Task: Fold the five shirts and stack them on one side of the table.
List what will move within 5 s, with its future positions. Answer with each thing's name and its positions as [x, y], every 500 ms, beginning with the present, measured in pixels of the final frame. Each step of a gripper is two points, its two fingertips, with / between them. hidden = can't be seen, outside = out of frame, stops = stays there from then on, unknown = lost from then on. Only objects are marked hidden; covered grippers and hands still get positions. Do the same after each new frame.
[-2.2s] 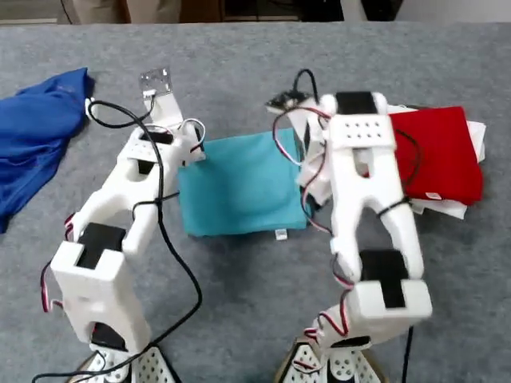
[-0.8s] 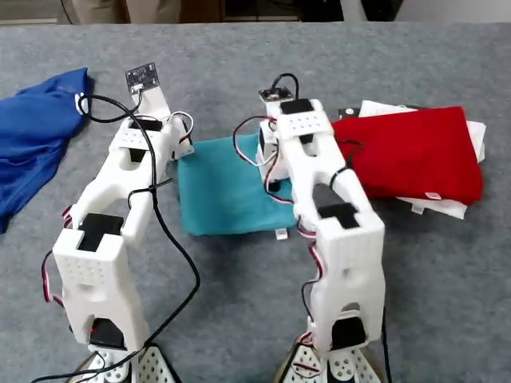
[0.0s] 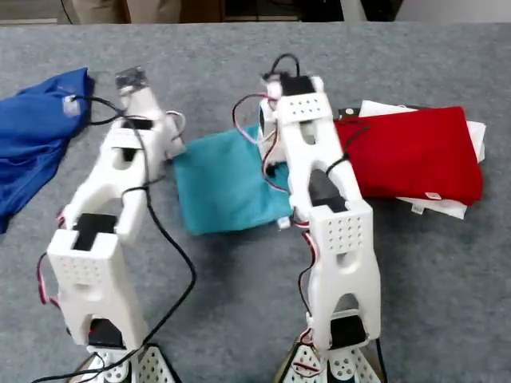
teal shirt: [240, 178] [314, 132] [399, 134] [412, 144] stops
blue printed T-shirt: [32, 140] [32, 140] [32, 140] [32, 140] [32, 140] [32, 140] [32, 140] [38, 148] [76, 194] [92, 209] [93, 210]
left gripper: [168, 160]/[174, 156] [119, 155]/[124, 152] [119, 155]/[124, 152] [121, 150]/[127, 147] [36, 125]/[54, 113] [7, 136]/[20, 124] [0, 150]/[4, 142] [6, 150]/[10, 146] [87, 211]/[95, 209] [52, 215]/[84, 195] [52, 221]/[66, 213]
right gripper: [282, 144]/[288, 141] [354, 85]/[362, 85] [453, 98]/[461, 100] [467, 109]/[487, 114] [464, 106]/[496, 111] [454, 112]/[491, 116] [439, 120]/[483, 122] [415, 124]/[461, 121] [402, 125]/[448, 118] [398, 125]/[445, 117] [398, 125]/[444, 117]

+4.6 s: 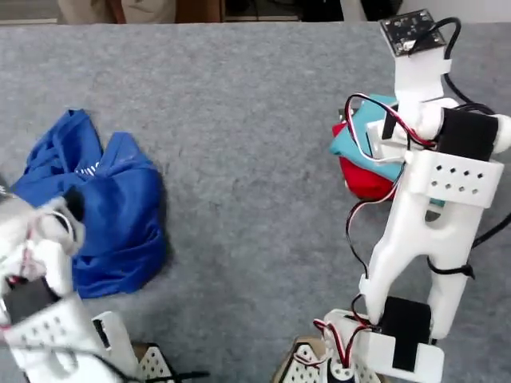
blue printed T-shirt: [93, 210] [93, 210] [112, 216] [126, 222] [127, 228] [126, 231] [139, 227] [204, 251] [212, 254] [213, 252] [215, 250]
left gripper: [38, 213]/[77, 188] [56, 223]/[63, 219] [106, 220]/[114, 220] [123, 215]/[140, 213] [29, 213]/[71, 193] [35, 241]/[42, 235] [36, 240]/[43, 235] [21, 239]/[65, 223] [0, 243]/[31, 226] outside outside
right gripper: [398, 125]/[444, 117] [398, 125]/[444, 117] [373, 130]/[414, 113] [326, 141]/[358, 115] [199, 179]/[216, 148] [145, 204]/[153, 188] [185, 172]/[190, 165] [290, 237]/[295, 230] [286, 203]/[303, 164] [216, 212]/[228, 186] [146, 222]/[154, 208]

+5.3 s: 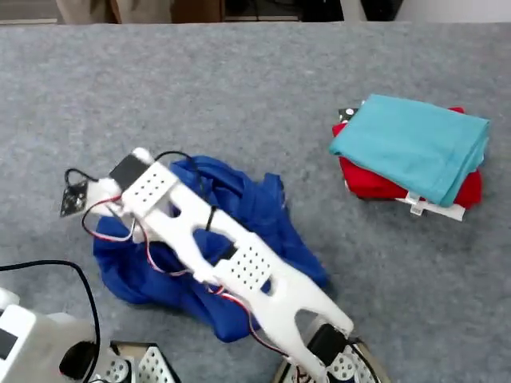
blue printed T-shirt: [216, 249] [197, 173] [172, 112] [152, 102] [156, 96] [165, 102] [168, 112] [112, 118] [116, 150] [140, 148] [157, 146]
left gripper: outside [10, 244]/[57, 237] [37, 221]/[86, 207] [63, 219]/[116, 208] [162, 189]/[203, 191] [150, 172]/[158, 172] [71, 146]/[77, 141] [0, 86]/[0, 81] [0, 83]/[0, 78] [42, 68]/[47, 63] [85, 60]/[93, 56]
right gripper: [105, 228]/[109, 221] [119, 87]/[125, 80] [117, 0]/[125, 0] [92, 0]/[101, 0] [100, 0]/[109, 0] [136, 0]/[145, 0] [179, 0]/[188, 0] [173, 20]/[182, 14] [203, 71]/[211, 58] [205, 76]/[211, 69] [234, 86]/[239, 80]

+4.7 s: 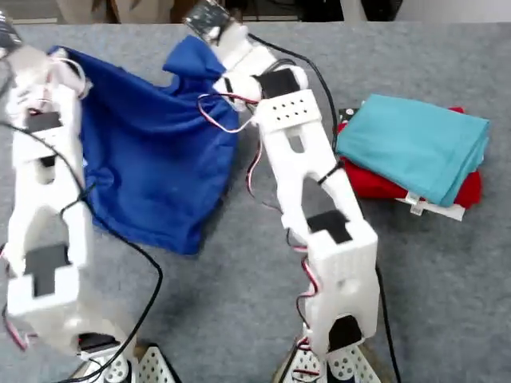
blue printed T-shirt: [150, 146] [161, 147] [164, 144] [169, 139] [183, 129] [183, 129] [183, 129] [182, 126] [173, 124] [151, 144] [146, 163]
left gripper: [59, 57]/[65, 53] [103, 62]/[111, 57] [124, 101]/[145, 98] [150, 149]/[181, 147] [192, 216]/[220, 216] [207, 226]/[229, 230] [216, 224]/[224, 226] [200, 206]/[208, 208] [133, 180]/[141, 181] [51, 205]/[59, 204] [18, 232]/[25, 228]
right gripper: [216, 73]/[221, 68] [246, 94]/[252, 89] [253, 89]/[259, 84] [264, 84]/[271, 79] [283, 77]/[289, 73] [283, 77]/[289, 73] [283, 77]/[289, 73] [282, 78]/[288, 74] [269, 90]/[275, 86] [230, 119]/[243, 104] [257, 109]/[300, 49]

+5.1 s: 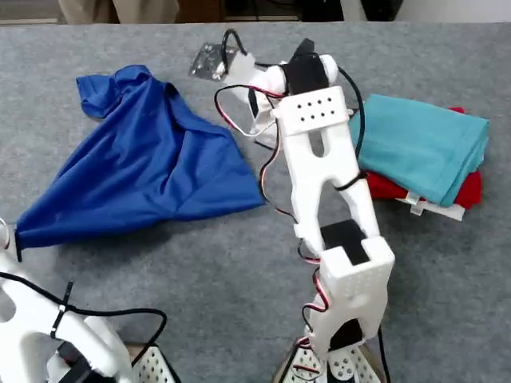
blue printed T-shirt: [145, 165] [144, 164] [140, 160] [135, 157] [137, 156] [137, 158] [137, 158] [137, 158] [137, 158] [137, 156] [137, 139]
right gripper: [260, 108]/[307, 41] [240, 132]/[267, 80] [218, 137]/[236, 106] [197, 142]/[204, 131] [197, 117]/[213, 96] [252, 114]/[274, 82] [279, 148]/[296, 121] [249, 174]/[262, 149] [229, 170]/[238, 156] [232, 159]/[237, 153] [262, 101]/[270, 95]

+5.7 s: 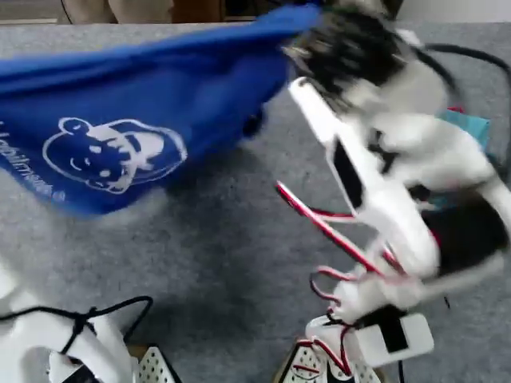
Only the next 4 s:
blue printed T-shirt: [136, 114] [208, 160] [217, 205] [175, 177] [171, 136] [174, 150] [180, 168] [178, 174] [177, 176]
left gripper: outside outside [0, 175]/[0, 170] [1, 113]/[2, 107] [5, 69]/[13, 64] [28, 102]/[35, 97] [57, 160]/[64, 156] [59, 196]/[66, 192] [65, 221]/[73, 218]
right gripper: [307, 16]/[317, 10] [414, 18]/[432, 12] [395, 76]/[413, 70] [282, 15]/[293, 8] [241, 12]/[249, 7] [253, 59]/[260, 53] [262, 115]/[269, 108] [264, 159]/[270, 153] [261, 191]/[267, 185]

